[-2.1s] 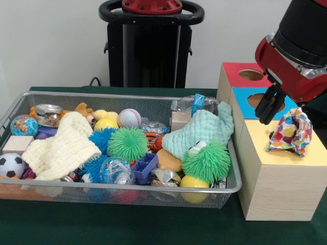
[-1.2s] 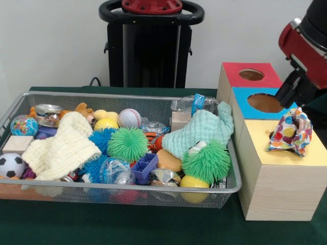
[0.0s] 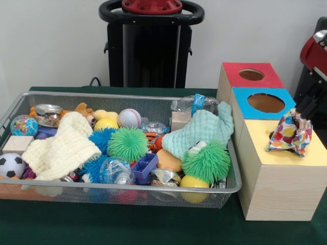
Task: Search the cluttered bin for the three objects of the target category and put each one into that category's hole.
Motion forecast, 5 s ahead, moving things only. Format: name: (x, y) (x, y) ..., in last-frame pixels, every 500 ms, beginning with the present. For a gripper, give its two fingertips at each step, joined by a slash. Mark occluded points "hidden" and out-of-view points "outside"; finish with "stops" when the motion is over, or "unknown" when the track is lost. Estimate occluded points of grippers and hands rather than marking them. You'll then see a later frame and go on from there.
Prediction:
gripper: (297, 110)/(297, 110) (293, 110)/(293, 110) (279, 122)/(279, 122) (269, 132)/(269, 132) (265, 132)/(265, 132) (266, 129)/(266, 129) (269, 77)/(269, 77) (267, 28)/(267, 28) (283, 44)/(283, 44) (290, 64)/(290, 64) (290, 66)/(290, 66)

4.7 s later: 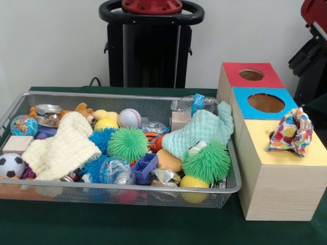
gripper: (290, 66)/(290, 66) (289, 67)/(289, 67) (284, 79)/(284, 79) (280, 86)/(280, 86) (287, 86)/(287, 86) (309, 94)/(309, 94) (307, 114)/(307, 114) (296, 127)/(296, 127) (285, 127)/(285, 127) (284, 125)/(284, 125) (290, 124)/(290, 124)

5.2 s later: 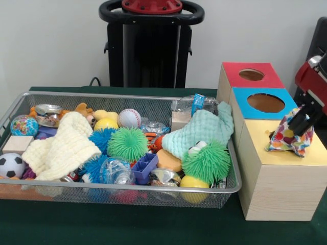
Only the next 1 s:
crumpled polka-dot paper: (292, 134) (291, 138) (287, 144)
gripper: (289, 127)/(289, 127) (278, 143)/(278, 143) (263, 149)/(263, 149)

